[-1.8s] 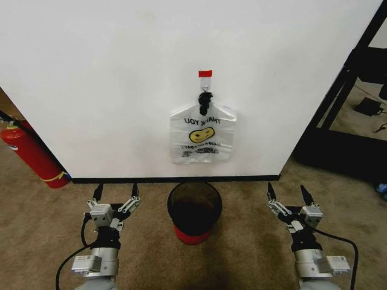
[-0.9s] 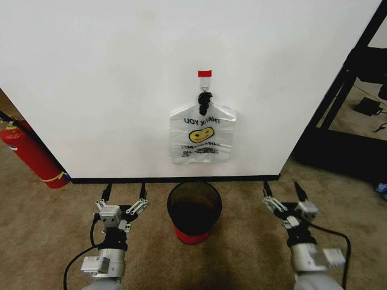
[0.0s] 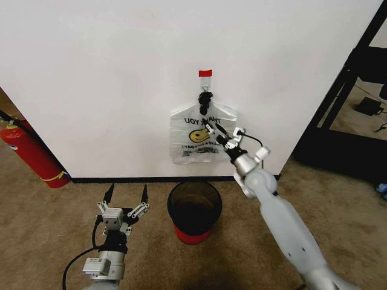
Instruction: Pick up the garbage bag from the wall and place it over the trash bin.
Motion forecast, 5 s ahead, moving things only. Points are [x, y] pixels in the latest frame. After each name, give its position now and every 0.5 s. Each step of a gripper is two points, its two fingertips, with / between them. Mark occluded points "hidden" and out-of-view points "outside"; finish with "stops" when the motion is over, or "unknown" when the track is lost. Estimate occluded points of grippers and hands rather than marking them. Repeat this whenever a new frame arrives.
clear plastic bag with smiley print: [202, 134] [202, 134] [202, 134] [202, 134] [202, 134] [201, 134] [199, 134] [200, 134] [201, 136] [203, 141] [204, 144]
robot's left gripper: [114, 185]/[143, 186] [111, 184]/[141, 184] [107, 179]/[138, 179] [106, 179]/[138, 179] [108, 180]/[139, 180] [107, 180]/[138, 180] [107, 180]/[138, 180] [107, 180]/[138, 179] [108, 179]/[139, 178] [110, 179]/[141, 179] [113, 179]/[144, 179]
robot's right gripper: [216, 123]/[205, 119] [207, 117]/[199, 111] [204, 113]/[196, 107] [204, 110]/[196, 104] [210, 113]/[202, 107] [203, 108]/[196, 103] [201, 109]/[199, 107] [201, 111]/[201, 111] [206, 116]/[206, 116] [210, 122]/[210, 122] [214, 140]/[214, 140]

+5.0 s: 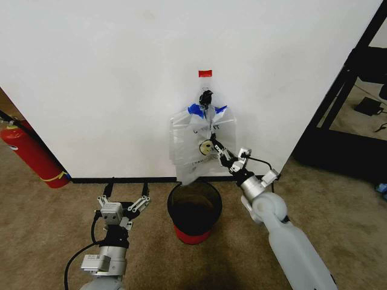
clear plastic bag with smiley print: [204, 144] [208, 152] [212, 158] [215, 158] [215, 158] [205, 142] [203, 138] stops
robot's left gripper: [113, 179]/[144, 179] [119, 179]/[149, 179] [123, 178]/[153, 178] [124, 178]/[153, 179] [125, 178]/[154, 179] [126, 179]/[155, 179] [139, 175]/[168, 178] [178, 149]/[203, 160] [197, 145]/[217, 160] [199, 138]/[216, 153] [201, 143]/[211, 151]
robot's right gripper: [214, 140]/[214, 140] [222, 155]/[222, 155] [227, 175]/[226, 175] [230, 187]/[230, 187] [228, 200]/[228, 200] [224, 213]/[224, 213] [226, 200]/[226, 200] [260, 185]/[248, 187] [277, 186]/[252, 187] [278, 184]/[253, 185] [278, 183]/[252, 184]

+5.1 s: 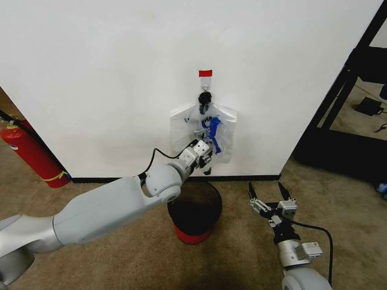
clear plastic bag with smiley print: [204, 138] [204, 138] [206, 137] [206, 137] [206, 138] [206, 139] [206, 142] [203, 147] [203, 156] [204, 156] [201, 148]
robot's left gripper: [202, 144]/[211, 151] [204, 143]/[204, 143] [206, 142]/[206, 142] [206, 141]/[206, 141] [206, 142]/[206, 142] [206, 142]/[206, 142] [200, 149]/[200, 149] [196, 166]/[196, 166] [186, 176]/[186, 176] [183, 159]/[183, 159] [180, 130]/[180, 130]
robot's right gripper: [278, 183]/[252, 184] [277, 180]/[252, 182] [272, 152]/[247, 161] [253, 135]/[232, 150] [232, 133]/[220, 144] [227, 140]/[226, 141] [231, 150]/[231, 150] [230, 171]/[229, 171] [226, 175]/[226, 175] [230, 159]/[230, 159] [231, 130]/[231, 130]

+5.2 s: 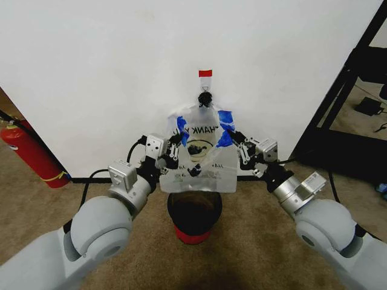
clear plastic bag with smiley print: [200, 152] [195, 173] [192, 181] [193, 190] [194, 200] [195, 206] [197, 212] [197, 216] [197, 212] [196, 216] [195, 217]
robot's left gripper: [180, 135]/[180, 135] [167, 154]/[167, 154] [164, 176]/[164, 176] [171, 197]/[171, 197] [174, 220]/[174, 220] [174, 227]/[174, 227] [173, 231]/[173, 231] [174, 238]/[174, 238] [172, 229]/[172, 229] [169, 236]/[169, 236] [168, 235]/[168, 235]
robot's right gripper: [230, 131]/[230, 131] [220, 150]/[220, 150] [214, 173]/[214, 173] [216, 196]/[216, 196] [222, 210]/[222, 210] [231, 212]/[231, 212] [233, 216]/[233, 216] [234, 218]/[234, 218] [231, 217]/[231, 217] [232, 224]/[232, 224] [231, 221]/[230, 221]

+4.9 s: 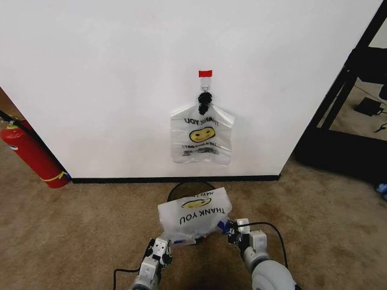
clear plastic bag with smiley print: [195, 216] [196, 219] [195, 214] [195, 211] [197, 214] [196, 214] [196, 216] [196, 216] [197, 216] [198, 216] [224, 211]
robot's left gripper: [168, 236]/[168, 236] [169, 233]/[169, 233] [168, 230]/[174, 233] [163, 222]/[182, 232] [161, 225]/[186, 239] [158, 212]/[185, 226] [162, 168]/[185, 180] [177, 166]/[194, 176] [177, 175]/[192, 184] [183, 182]/[189, 186] [183, 186]/[183, 186]
robot's right gripper: [230, 222]/[230, 222] [232, 218]/[232, 218] [234, 216]/[233, 216] [245, 212]/[234, 214] [256, 216]/[233, 222] [260, 216]/[235, 225] [279, 202]/[252, 206] [286, 202]/[258, 204] [289, 201]/[261, 202] stops

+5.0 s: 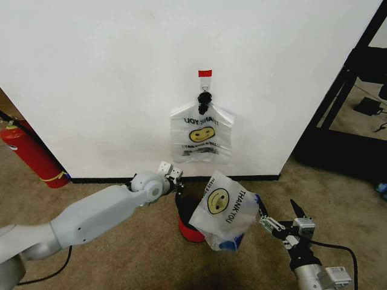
clear plastic bag with smiley print: [224, 211] [218, 214] [215, 212] [213, 221] [213, 221] [213, 221] [213, 221] [213, 221] [212, 221] [211, 219] [209, 216]
red and black trash bin: [201, 208] [192, 210] [187, 211] [186, 215] stops
robot's left gripper: [183, 186]/[183, 186] [169, 197]/[170, 197] [163, 201]/[164, 201] [160, 196]/[169, 197] [151, 185]/[172, 187] [151, 180]/[174, 184] [150, 182]/[173, 187] [151, 181]/[175, 186] stops
robot's right gripper: [290, 200]/[262, 200] [285, 201]/[258, 201] [281, 202]/[254, 202] [278, 202]/[251, 202] [272, 210]/[252, 203] [260, 221]/[251, 213] [234, 232]/[229, 225] [230, 235]/[224, 228] [227, 235]/[223, 230] [225, 233]/[224, 232] [225, 216]/[225, 216]

